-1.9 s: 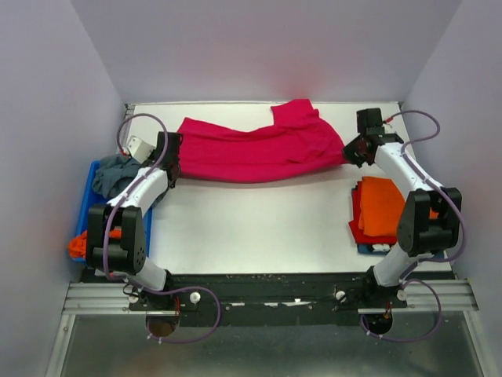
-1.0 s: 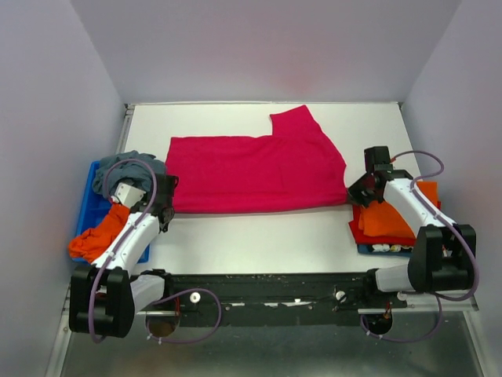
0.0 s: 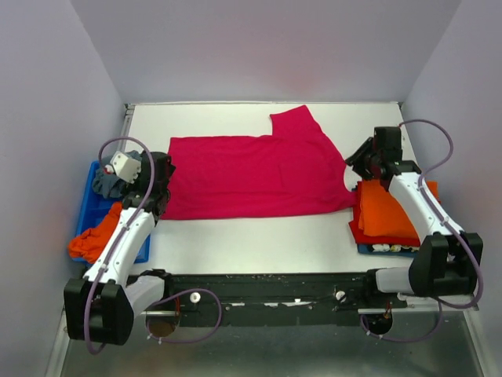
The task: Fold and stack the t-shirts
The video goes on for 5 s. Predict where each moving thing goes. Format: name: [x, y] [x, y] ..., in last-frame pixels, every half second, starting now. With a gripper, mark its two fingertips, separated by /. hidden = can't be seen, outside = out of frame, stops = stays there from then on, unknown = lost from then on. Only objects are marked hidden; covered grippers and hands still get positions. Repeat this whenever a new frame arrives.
robot's left gripper: [149, 187]/[163, 166] [155, 151]/[171, 134] [154, 146]/[168, 132] [152, 149]/[166, 136] [152, 148]/[165, 135] [155, 145]/[167, 133] [160, 137]/[171, 127] [167, 135]/[176, 128] [171, 136]/[177, 131] [176, 136]/[179, 134] [180, 135]/[180, 135]
robot's right gripper: [346, 161]/[353, 168] [334, 124]/[341, 129] [324, 113]/[332, 118] [315, 124]/[323, 130] [314, 127]/[315, 128] [319, 128]/[319, 128] [322, 128]/[322, 128] stops

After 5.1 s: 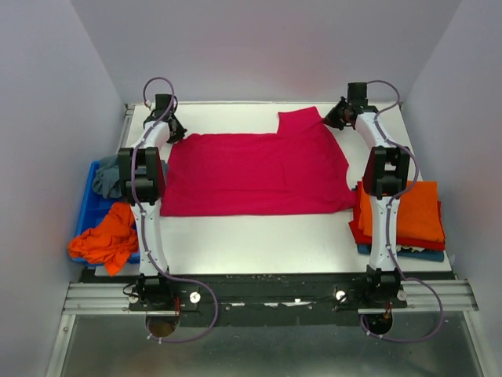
crimson t-shirt: [262, 170] [261, 172] [259, 176] [257, 179] [257, 182] stops
robot's left gripper: [181, 138]/[181, 138] [173, 134]/[173, 134] [170, 143]/[170, 143] [163, 144]/[163, 144] [162, 148]/[162, 148] [161, 159]/[161, 159] [158, 179]/[168, 171] [178, 153]/[188, 146] [195, 160]/[195, 160] [195, 168]/[195, 168] [197, 162]/[197, 162]
robot's right gripper: [323, 122]/[323, 122] [324, 124]/[324, 124] [328, 128]/[328, 128] [331, 141]/[331, 141] [333, 141]/[333, 141] [337, 163]/[337, 163] [331, 175]/[341, 186] [312, 151]/[318, 155] [297, 167]/[297, 167] [300, 166]/[300, 166] [300, 161]/[300, 161]

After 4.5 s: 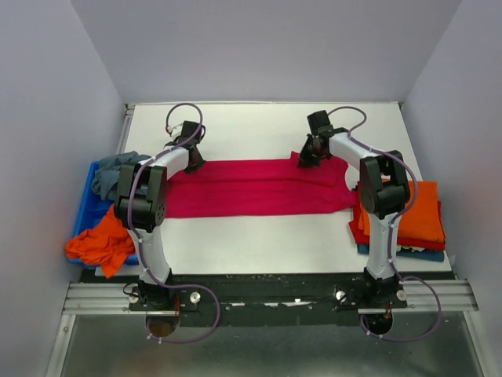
robot's left gripper: [195, 168]/[195, 168] [197, 163]/[197, 163] [202, 157]/[202, 157] [236, 141]/[236, 141] [256, 155]/[256, 155] [258, 155]/[258, 155] [254, 150]/[254, 150] [272, 165]/[272, 165] [277, 160]/[277, 160] [277, 157]/[277, 157] [279, 149]/[279, 149]
robot's right gripper: [300, 166]/[300, 166] [300, 161]/[300, 161] [300, 156]/[300, 156] [280, 155]/[280, 155] [276, 166]/[276, 166] [281, 177]/[281, 177] [279, 169]/[279, 169] [292, 171]/[292, 171] [337, 159]/[337, 159] [339, 159]/[340, 160] [335, 148]/[342, 153]

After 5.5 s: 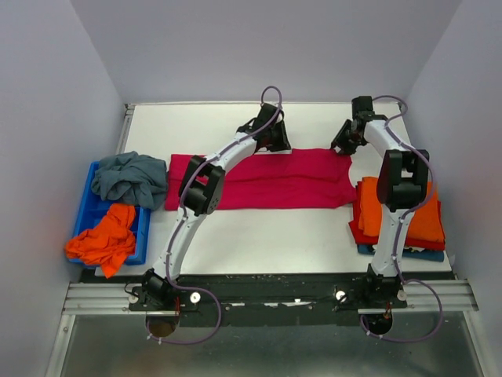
robot's left gripper: [286, 148]/[289, 148] [290, 150]/[293, 149] [291, 149]/[296, 148] [296, 149]/[296, 149] [292, 153]/[292, 153] [289, 166]/[289, 166] [292, 179]/[292, 179] [290, 185]/[290, 185] [283, 190]/[294, 190] [297, 162]/[304, 163] [298, 174]/[305, 174]
robot's right gripper: [332, 149]/[338, 154] [334, 152]/[334, 152] [334, 152]/[334, 152] [334, 150]/[334, 150] [335, 158]/[335, 158] [328, 178]/[328, 178] [335, 196]/[335, 196] [333, 205]/[335, 207] [330, 188]/[331, 189] [324, 198]/[324, 198] [324, 197]/[324, 197]

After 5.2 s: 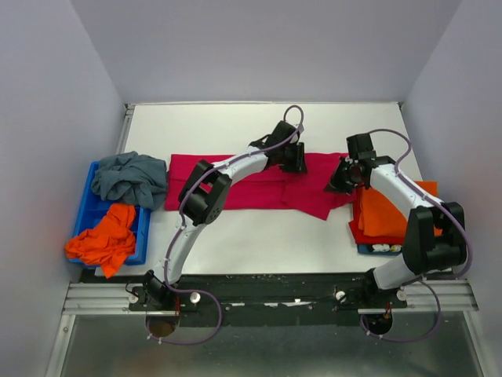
crimson t-shirt: [260, 183] [260, 183] [261, 182] [261, 181] [261, 181] [261, 181] [261, 180] [261, 175] [261, 169] stops
robot's left gripper: [300, 172]/[307, 172] [293, 170]/[301, 170] [238, 177]/[244, 176] [210, 181]/[215, 179] [203, 165]/[207, 162] [195, 164]/[199, 162] [192, 164]/[197, 162] [192, 157]/[197, 154] [180, 156]/[187, 153] [187, 163]/[192, 160] [202, 182]/[208, 180]
robot's right gripper: [325, 190]/[325, 190] [331, 183]/[331, 183] [337, 172]/[337, 172] [334, 151]/[334, 151] [335, 141]/[336, 142] [347, 145]/[351, 151] [345, 148]/[345, 148] [334, 130]/[334, 130] [326, 118]/[326, 118] [315, 115]/[315, 115] [311, 113]/[311, 113]

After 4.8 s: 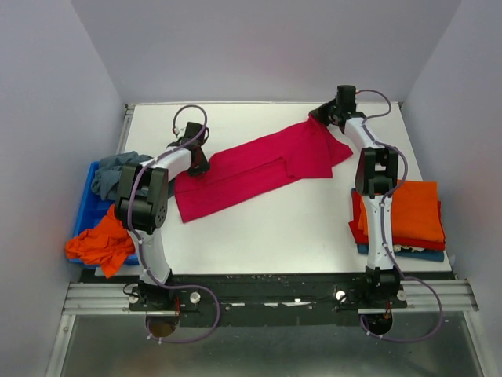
crimson t-shirt: [263, 167] [265, 172] [286, 191] [302, 204] [302, 205] [301, 205] [301, 205] [301, 204] [277, 177] stops
robot's left gripper: [199, 174]/[205, 172] [207, 188]/[213, 186] [253, 223]/[259, 221] [271, 251]/[278, 250] [230, 218]/[240, 216] [248, 160]/[260, 156] [261, 151]/[269, 148] [269, 147]/[269, 147] [244, 129]/[244, 129] [236, 134]/[245, 127] [223, 185]/[235, 179]
robot's right gripper: [311, 114]/[311, 114] [311, 112]/[311, 112] [303, 111]/[303, 111] [273, 118]/[273, 118] [283, 111]/[288, 116] [307, 149]/[307, 149] [316, 175]/[316, 175] [316, 175]/[316, 175] [311, 176]/[311, 176] [303, 212]/[310, 215] [312, 241]/[317, 242]

